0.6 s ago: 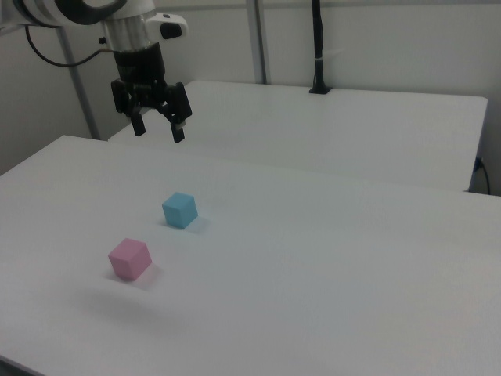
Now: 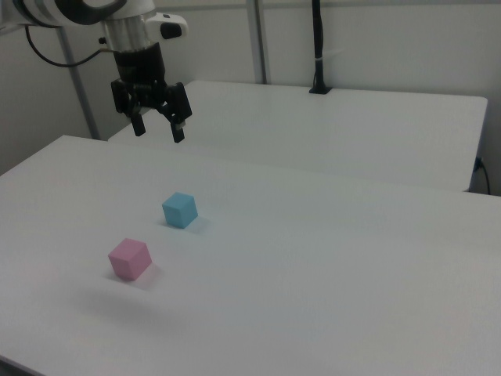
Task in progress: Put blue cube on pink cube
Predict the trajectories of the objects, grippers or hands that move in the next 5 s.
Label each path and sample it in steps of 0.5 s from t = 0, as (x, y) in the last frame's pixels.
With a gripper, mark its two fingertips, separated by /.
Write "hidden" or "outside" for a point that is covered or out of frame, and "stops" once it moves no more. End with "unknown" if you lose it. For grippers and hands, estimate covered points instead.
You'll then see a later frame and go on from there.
blue cube: (180, 210) (180, 210) (180, 210) (180, 210) (180, 210) (180, 210) (180, 210) (178, 197) (176, 182) (161, 161) (145, 140)
robot gripper: (141, 134)/(178, 141) (140, 139)/(176, 146) (140, 145)/(176, 151) (148, 152)/(179, 159) (154, 168)/(182, 175) (159, 186)/(186, 193) (165, 204)/(190, 210) (165, 194)/(188, 200) (165, 182)/(186, 188) (149, 161)/(171, 167) (133, 139)/(155, 146)

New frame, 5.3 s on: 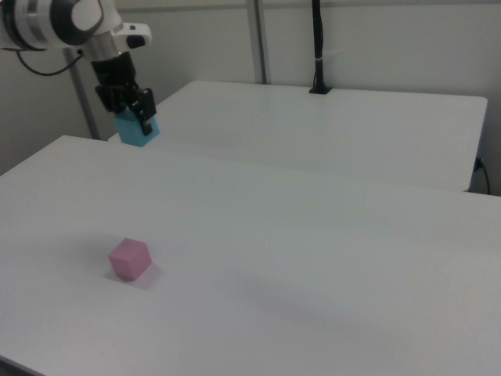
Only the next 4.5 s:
blue cube: (136, 127) (112, 151) (87, 175) (91, 195) (106, 214) (121, 233) (122, 236) stops
robot gripper: (123, 127)/(146, 133) (98, 151)/(122, 158) (73, 175)/(97, 183) (78, 195)/(101, 203) (93, 213)/(116, 220) (108, 230)/(130, 237) (108, 226)/(133, 234) (106, 219)/(134, 228) (98, 190)/(128, 199) (83, 140)/(116, 147)

